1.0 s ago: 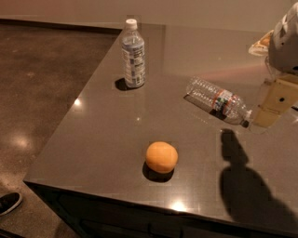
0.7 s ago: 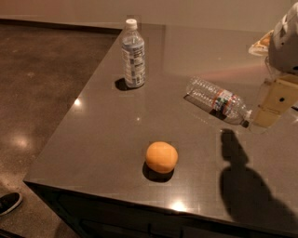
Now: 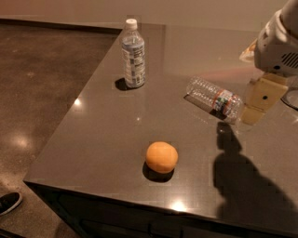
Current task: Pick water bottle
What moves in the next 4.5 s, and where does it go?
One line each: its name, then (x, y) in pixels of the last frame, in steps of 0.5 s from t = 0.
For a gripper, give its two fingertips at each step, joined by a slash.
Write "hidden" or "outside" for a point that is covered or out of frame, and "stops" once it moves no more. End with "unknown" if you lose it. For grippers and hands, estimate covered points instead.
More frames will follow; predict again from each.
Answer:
clear water bottle with red-edged label: (219, 99) (219, 99) (219, 99) (219, 99) (219, 99) (219, 99) (219, 97) (220, 94) (220, 89) (219, 82)
robot gripper: (242, 128)/(242, 59) (229, 121)/(237, 64) (223, 116)/(237, 69) (222, 113)/(239, 73) (225, 112)/(242, 75) (223, 114)/(240, 78) (224, 112)/(236, 85) (225, 106)/(233, 89) (228, 101)/(235, 84) (226, 94)/(234, 78)

